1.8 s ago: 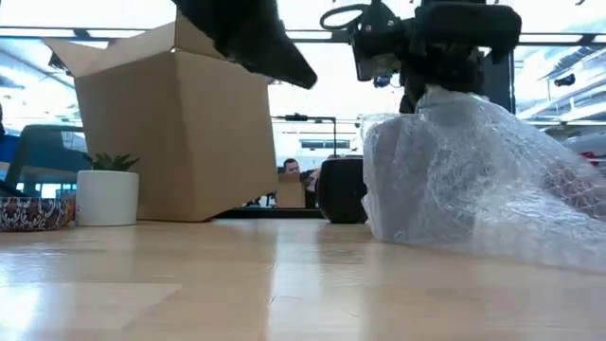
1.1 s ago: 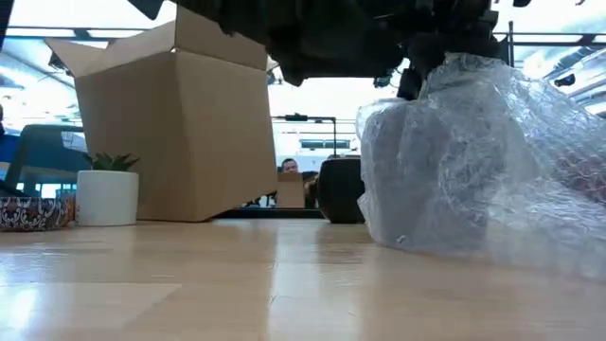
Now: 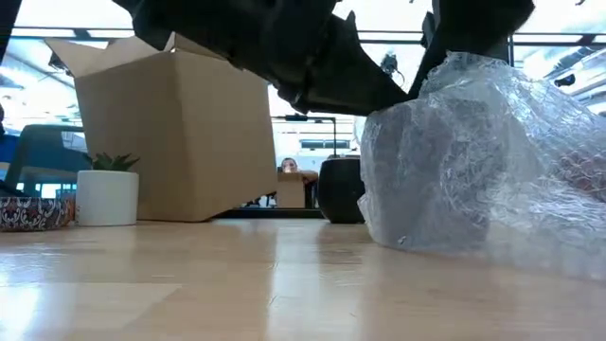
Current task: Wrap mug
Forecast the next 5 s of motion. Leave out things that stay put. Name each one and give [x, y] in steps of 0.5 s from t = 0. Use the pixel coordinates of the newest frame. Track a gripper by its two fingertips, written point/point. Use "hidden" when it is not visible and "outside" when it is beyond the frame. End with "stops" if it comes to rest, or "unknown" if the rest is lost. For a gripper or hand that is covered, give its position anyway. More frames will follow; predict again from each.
gray mug: [434, 176] [437, 175] [445, 173] [450, 172] [453, 172] [459, 172] [462, 172] [465, 171] [465, 171] [465, 171] [526, 170]
clear bubble wrap sheet: [490, 172] [491, 174] [495, 166] [496, 162] [497, 163] [500, 161] [500, 163] [502, 159] [500, 159] [499, 160] [537, 159]
left gripper: [410, 110]/[416, 102] [388, 73]/[395, 63] [352, 71]/[360, 59] [311, 60]/[319, 49] [269, 44]/[274, 36] [243, 50]/[250, 43] [234, 52]/[241, 45] stops
right gripper: [405, 103]/[414, 107] [436, 155]/[445, 157] [412, 111]/[421, 114] [406, 116]/[416, 118] [419, 157]/[429, 159] [432, 142]/[441, 144] [427, 170]/[437, 171] [423, 76]/[433, 79] [419, 147]/[428, 149] [422, 161]/[432, 163] [458, 112]/[468, 114]

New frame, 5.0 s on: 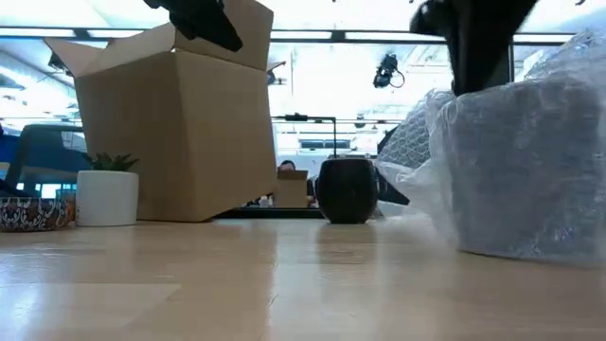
gray mug: [526, 170] [526, 170] [501, 173] [440, 175] [405, 177] [406, 176] [406, 176] [403, 175] [399, 174] [402, 171] [404, 167]
clear bubble wrap sheet: [537, 159] [537, 159] [524, 161] [485, 170] [462, 182] [461, 180] [460, 177] [460, 178] [460, 178] [461, 171] [463, 167]
left gripper: [236, 52]/[243, 45] [236, 52]/[243, 45] [226, 59]/[234, 52] [209, 64]/[217, 59] [205, 56]/[212, 51] [208, 54]/[215, 49] [211, 53]/[218, 47] stops
right gripper: [458, 112]/[468, 114] [480, 145]/[490, 147] [452, 172]/[462, 174] [407, 171]/[416, 173] [384, 158]/[393, 160] [377, 140]/[387, 142] [371, 123]/[380, 124] [376, 134]/[385, 136] [385, 159]/[394, 161] [377, 165]/[387, 167] [378, 167]/[388, 169]

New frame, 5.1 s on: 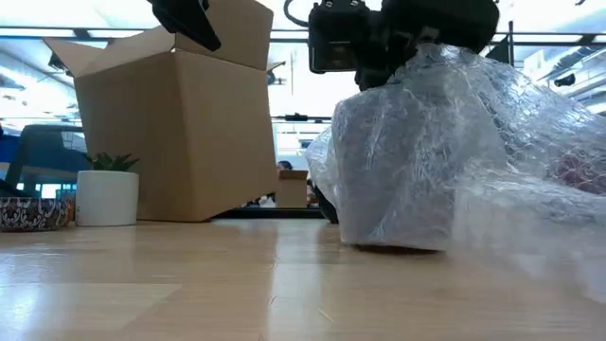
gray mug: [404, 167] [417, 179] stops
clear bubble wrap sheet: [464, 167] [470, 182] [467, 186] [464, 184] [460, 179] [460, 179] [460, 177] [458, 179] [437, 179] [441, 178] [444, 177]
right gripper: [379, 168]/[388, 170] [393, 163]/[402, 165] [392, 122]/[400, 124] [409, 137]/[418, 139] [409, 179]/[418, 181] [409, 163]/[417, 165] [415, 123]/[424, 125] [417, 153]/[425, 155] [411, 191]/[419, 193] [419, 161]/[428, 163] [413, 110]/[422, 112]

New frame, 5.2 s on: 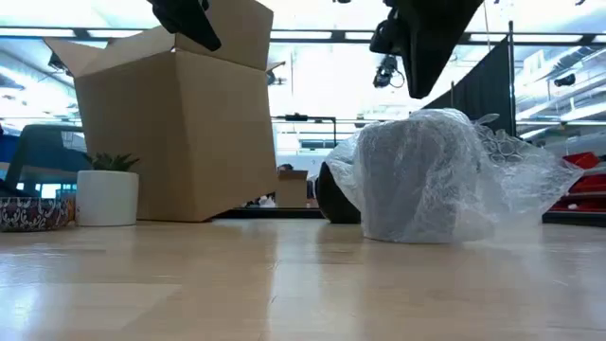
clear bubble wrap sheet: [445, 176] [446, 176] [439, 178] [432, 179] [436, 177] [436, 177] [436, 176] [436, 176] [436, 176] [429, 177] [427, 177]
left gripper: [213, 51]/[221, 45] [213, 51]/[221, 45] [214, 51]/[222, 45] [215, 51]/[223, 45] [215, 51]/[223, 45] [241, 22]/[249, 16] outside outside outside outside outside
right gripper: [412, 97]/[420, 98] [413, 123]/[421, 125] [404, 130]/[412, 132] [396, 137]/[403, 139] [358, 117]/[365, 119] [379, 169]/[386, 170] [373, 101]/[382, 103] [381, 99]/[389, 101] [382, 123]/[390, 125] [400, 134]/[409, 136] [416, 108]/[424, 110]

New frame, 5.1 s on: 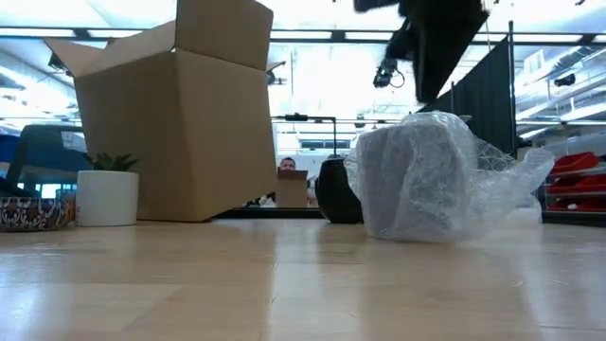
gray mug: [412, 183] [409, 183] [404, 183] [401, 184] [401, 184] [400, 176] [394, 139] [381, 105] [368, 80] [373, 77] [377, 75]
clear bubble wrap sheet: [427, 177] [413, 180] [409, 179] [406, 180] [406, 181] [405, 174] [398, 136] [384, 101] [370, 74] [375, 72] [380, 70]
right gripper: [419, 101]/[427, 103] [399, 169]/[407, 170] [410, 106]/[418, 108] [411, 90]/[426, 92] [399, 141]/[430, 143] [385, 175]/[429, 177] [370, 141]/[408, 145] [356, 109]/[388, 112] [345, 84]/[375, 84] [351, 79]/[382, 78] [356, 74]/[390, 73]

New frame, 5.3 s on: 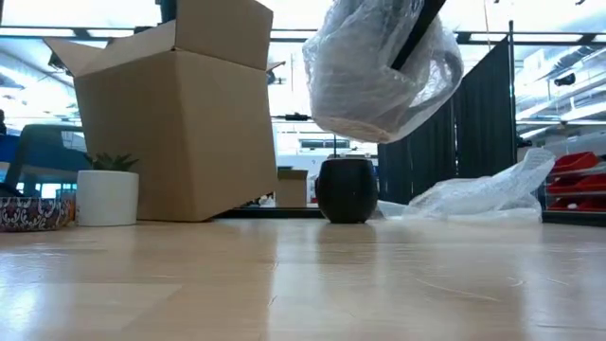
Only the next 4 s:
gray mug: [380, 73] [380, 73] [380, 73] [381, 72] [400, 47] hidden hidden hidden hidden
clear bubble wrap sheet: [383, 68] [383, 68] [383, 68] [384, 68] [403, 42] hidden hidden hidden hidden
open cardboard box: [172, 119] [174, 116] [176, 113] [201, 110] [229, 107] [241, 108] [244, 106] [244, 101] [233, 94]
right gripper: [360, 71]/[395, 69] [360, 71]/[394, 69] [360, 71]/[394, 69] [361, 72]/[396, 70] [383, 36]/[420, 34] outside outside outside outside

